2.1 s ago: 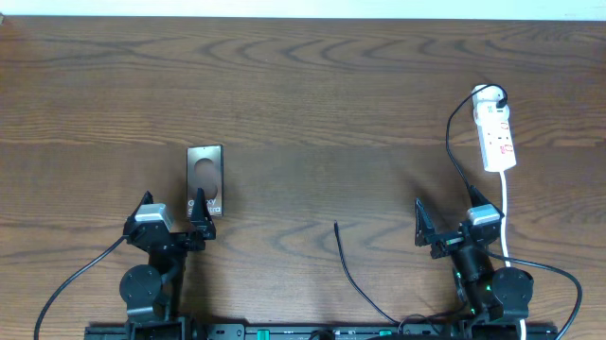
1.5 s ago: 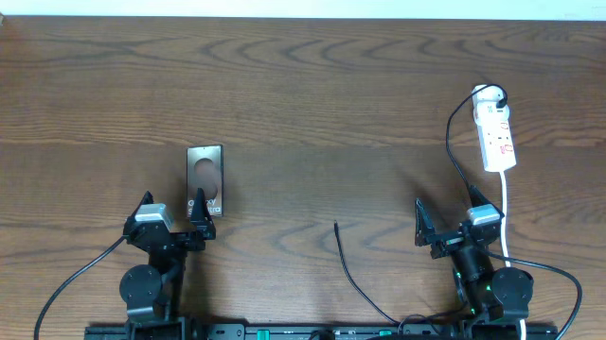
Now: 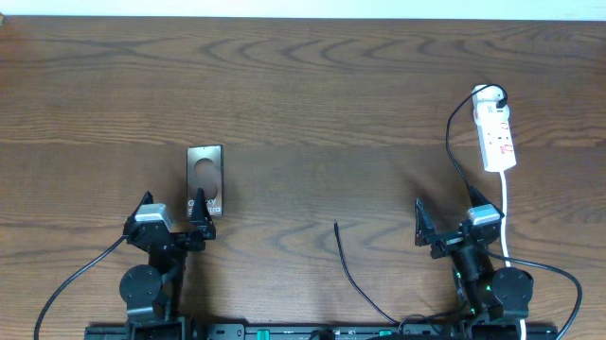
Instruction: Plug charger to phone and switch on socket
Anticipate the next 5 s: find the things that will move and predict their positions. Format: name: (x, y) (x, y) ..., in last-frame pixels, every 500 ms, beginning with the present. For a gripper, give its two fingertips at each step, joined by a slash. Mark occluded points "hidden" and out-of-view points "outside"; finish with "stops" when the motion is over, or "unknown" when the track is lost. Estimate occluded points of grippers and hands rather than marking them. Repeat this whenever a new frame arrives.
robot's left gripper: (153, 196)/(201, 194) (153, 196)/(201, 194) (153, 196)/(201, 194) (153, 196)/(201, 194) (153, 196)/(201, 194) (153, 195)/(200, 193) (148, 192)/(198, 190) (136, 155)/(189, 152) (147, 149)/(195, 144) (156, 159)/(201, 153) (162, 154)/(205, 149)

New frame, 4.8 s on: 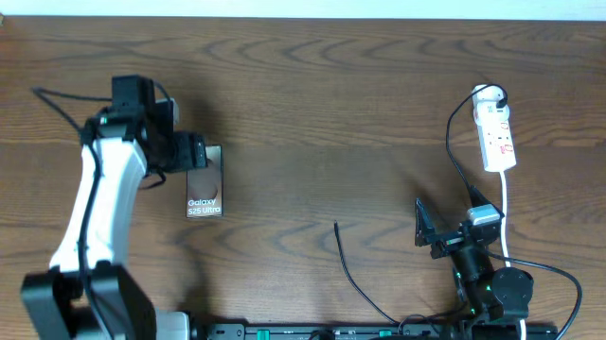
robot's left gripper: (159, 162)/(203, 156) (164, 160)/(208, 155) (180, 168)/(222, 167) (182, 171)/(223, 170) (183, 171)/(224, 170) (184, 180)/(225, 179) (186, 183)/(226, 181) stops

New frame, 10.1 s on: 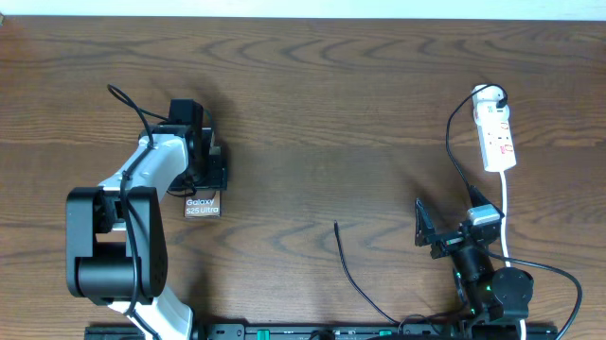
Galaxy smartphone: (203, 181) (203, 181) (204, 177) (209, 170) (233, 159) (255, 160) (258, 156) (253, 159) (242, 171) (231, 182) (226, 187)
robot's left gripper: (191, 186)/(221, 186) (191, 186)/(221, 185) (192, 193)/(222, 193) (195, 168)/(226, 167) (223, 167)/(250, 155) (260, 173)/(273, 145) (265, 170)/(266, 133) (260, 167)/(260, 128) (252, 170)/(256, 135) (221, 198)/(237, 168) (216, 198)/(233, 169)

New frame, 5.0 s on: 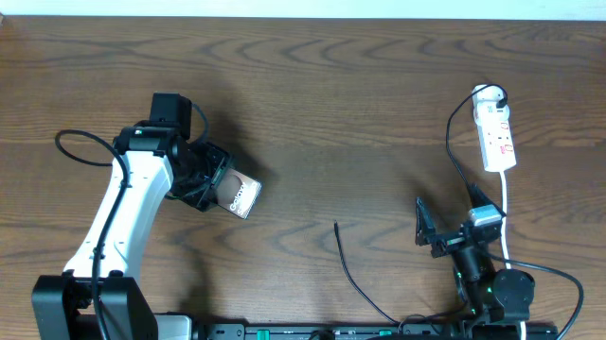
Galaxy smartphone: (226, 187) (226, 187) (226, 187) (226, 187) (226, 186) (236, 189) (246, 192) (255, 192) (258, 192) (260, 193) (262, 196)
robot's left gripper: (216, 198)/(233, 169) (217, 198)/(234, 169) (217, 198)/(234, 169) (217, 198)/(234, 169) (220, 200)/(231, 167) (227, 204)/(232, 171) (245, 207)/(250, 174) (255, 206)/(261, 173) (263, 208)/(269, 174) (263, 208)/(270, 174) (263, 189)/(263, 186)
robot's right gripper: (419, 199)/(469, 186) (411, 206)/(456, 186) (387, 160)/(416, 146) (345, 144)/(355, 159) (309, 160)/(322, 170) (277, 176)/(298, 179) (262, 183)/(284, 183) (258, 186)/(279, 187) (256, 192)/(269, 192) (260, 191)/(267, 191) (266, 195)/(266, 195)

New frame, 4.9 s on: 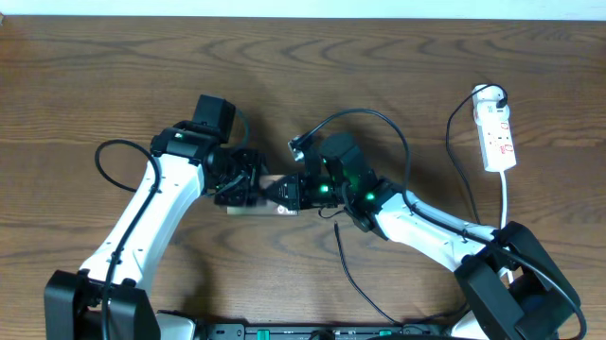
Galaxy smartphone: (262, 195) (262, 204) (287, 181) (296, 151) (306, 121) (287, 121) (277, 126) (273, 126) (270, 126) (267, 126) (263, 126)
robot's left gripper: (265, 199)/(269, 179) (264, 211)/(273, 168) (257, 176)/(271, 136) (258, 150)/(270, 115) (263, 127)/(265, 101) (263, 133)/(257, 102) (265, 125)/(258, 93) (263, 120)/(256, 93) (261, 113)/(258, 100) stops
robot's right gripper: (265, 194)/(265, 194) (265, 193)/(266, 193) (292, 171)/(292, 171) (324, 140)/(324, 141) (323, 110)/(323, 110) (302, 111)/(303, 111) (283, 119)/(283, 120) (279, 119)/(279, 120) (279, 120)/(279, 120) (276, 121)/(276, 121) (274, 122)/(274, 122)

